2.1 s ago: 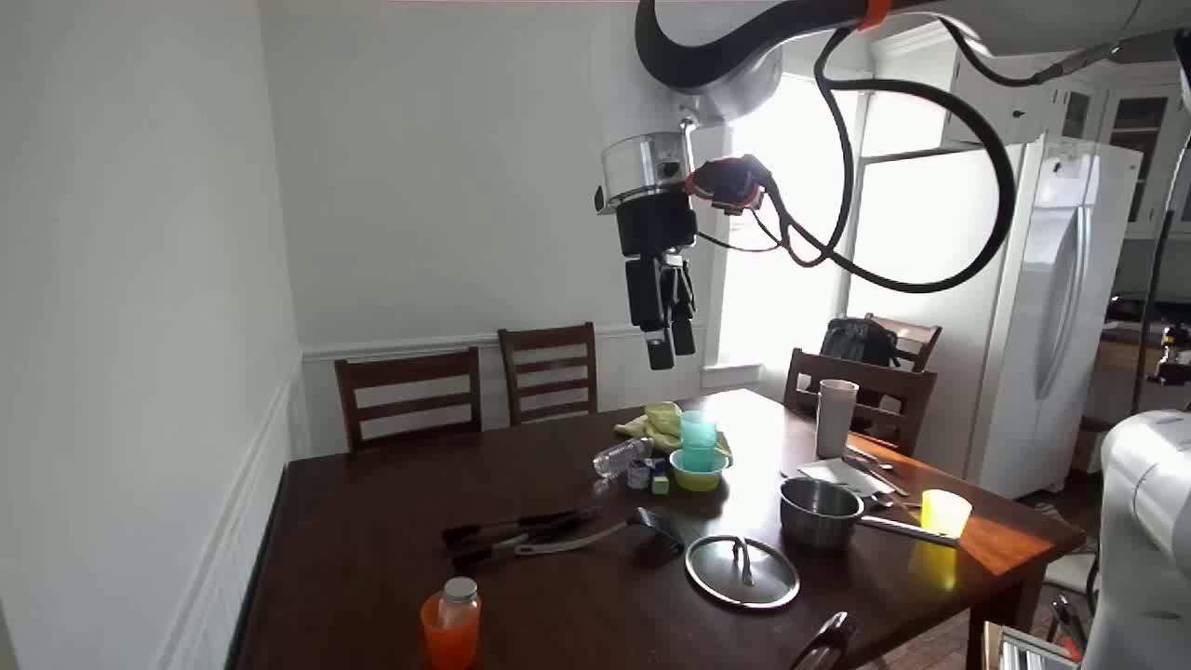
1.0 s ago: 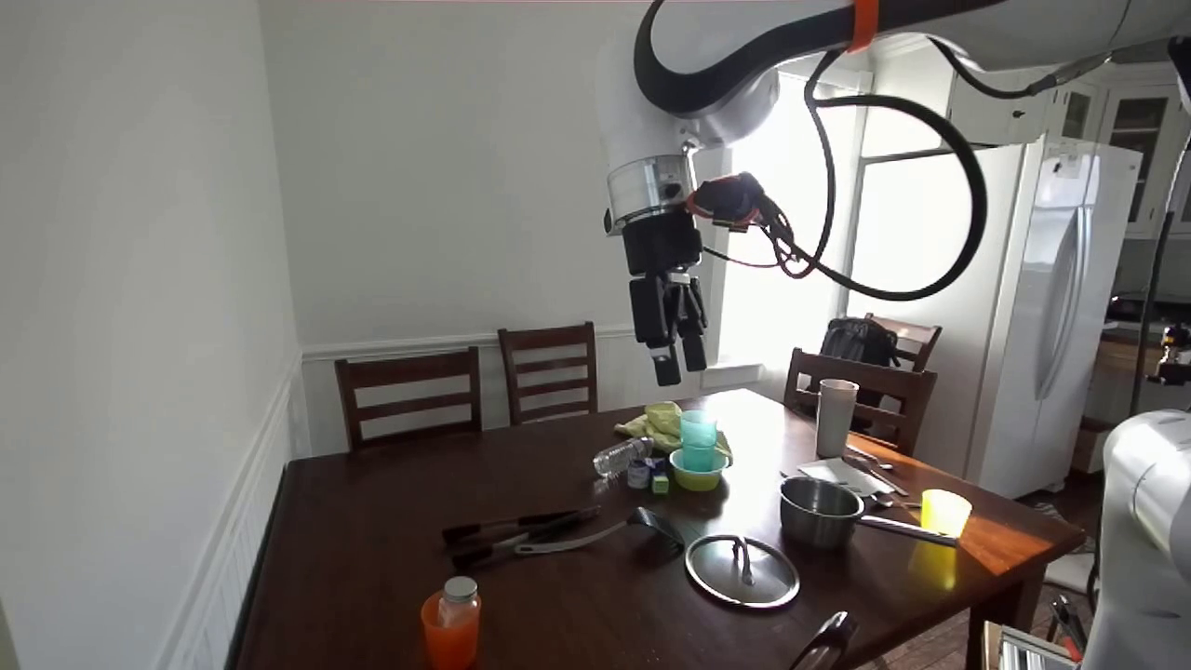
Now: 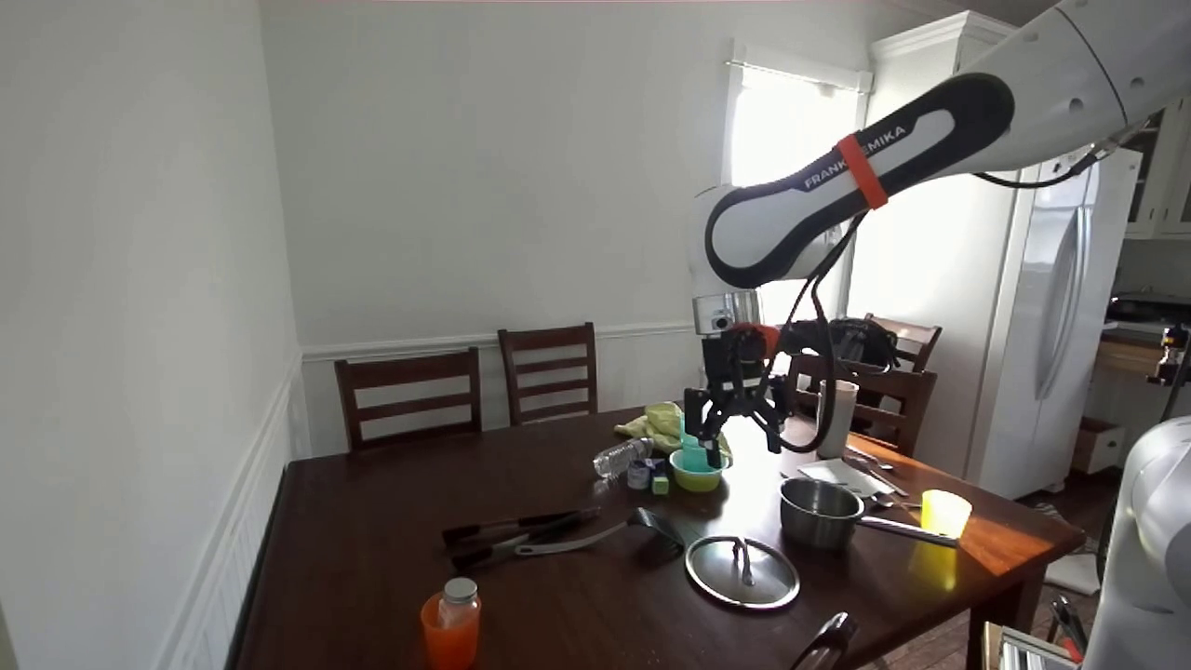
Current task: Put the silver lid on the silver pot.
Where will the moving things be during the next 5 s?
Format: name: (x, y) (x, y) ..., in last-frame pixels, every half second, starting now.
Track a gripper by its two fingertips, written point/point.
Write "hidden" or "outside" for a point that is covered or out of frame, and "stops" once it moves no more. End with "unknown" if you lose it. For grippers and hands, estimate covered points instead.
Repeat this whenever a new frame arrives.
gripper: (771, 449)/(716, 462) (801, 472)/(741, 483) (810, 479)/(752, 492) (806, 500)/(752, 509) (808, 523)/(755, 527) (810, 530)/(757, 534) (791, 539)/(740, 541) (771, 548)/(721, 547) (754, 557)/(720, 555) (738, 556)/(731, 556) (739, 550)/(734, 550)

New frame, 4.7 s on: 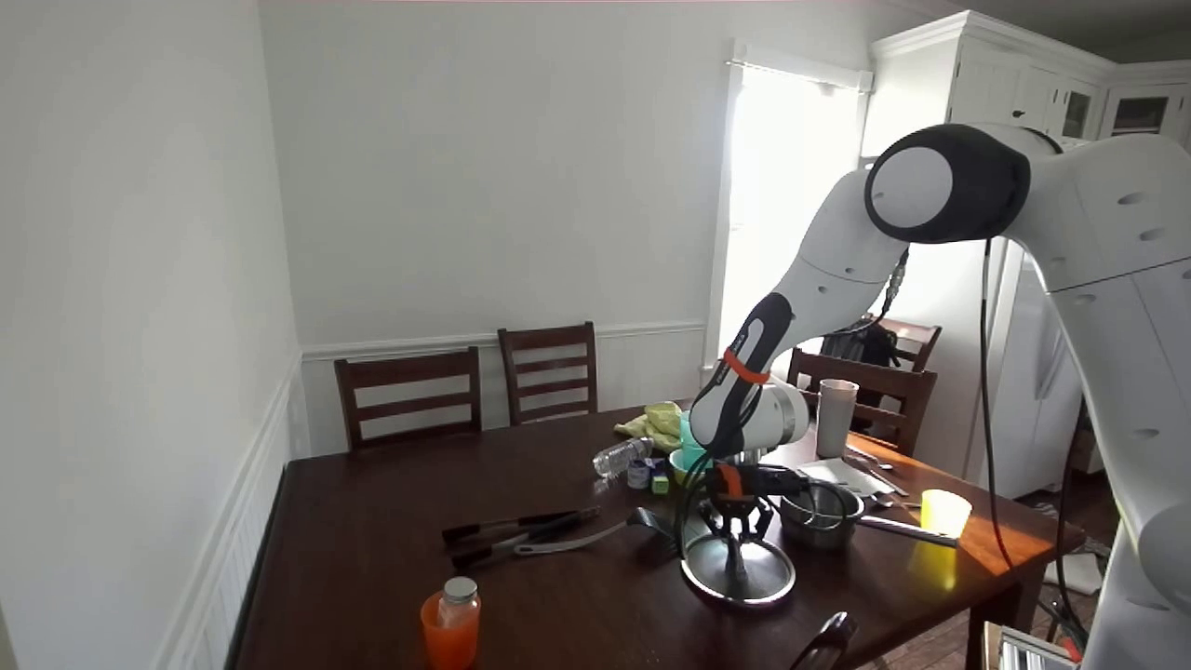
silver pot lid: (737, 568) (743, 558) (746, 533) (754, 507) (785, 490) (800, 493) (811, 493) (824, 488) (834, 491) (827, 497) (826, 497)
gripper: (736, 553)/(731, 553) (740, 546)/(736, 546) (740, 529)/(735, 529) (752, 494)/(748, 494) (783, 478)/(779, 477) (797, 484)/(793, 483) (805, 483)/(801, 482) (822, 476)/(818, 476) (835, 482)/(831, 481) (824, 486)/(820, 485) (822, 486)/(818, 485)

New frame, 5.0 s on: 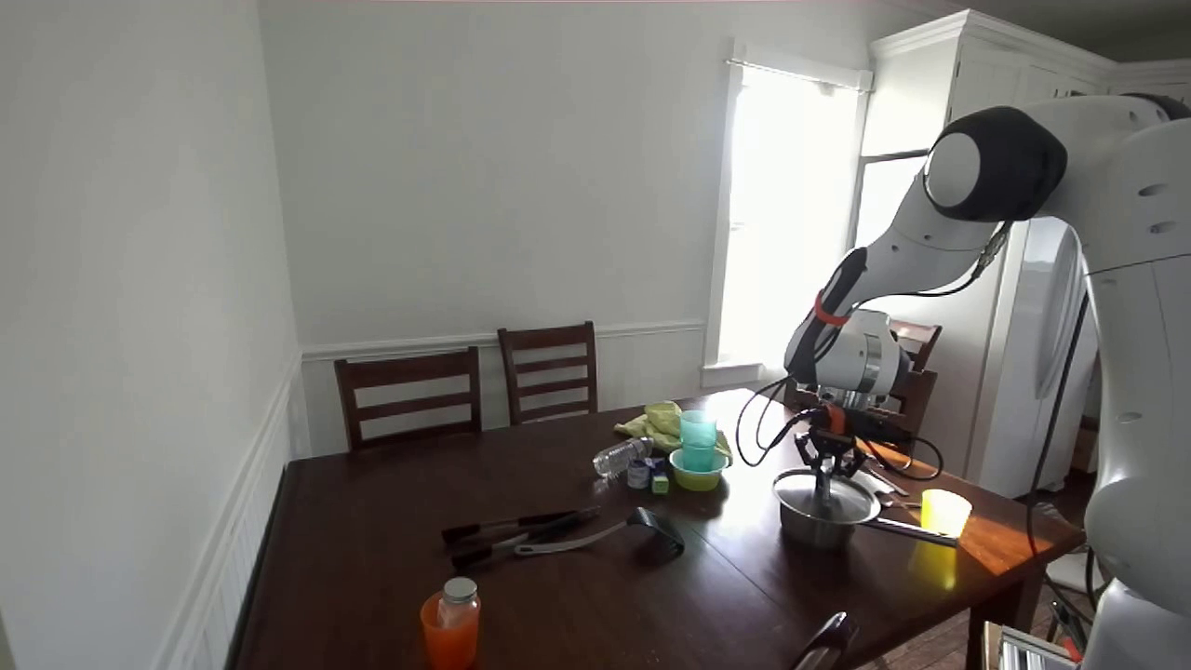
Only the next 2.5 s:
gripper: (822, 486)/(818, 485) (821, 488)/(809, 485) (840, 489)/(804, 480) (849, 488)/(803, 477) (851, 458)/(804, 448) (854, 416)/(806, 411)

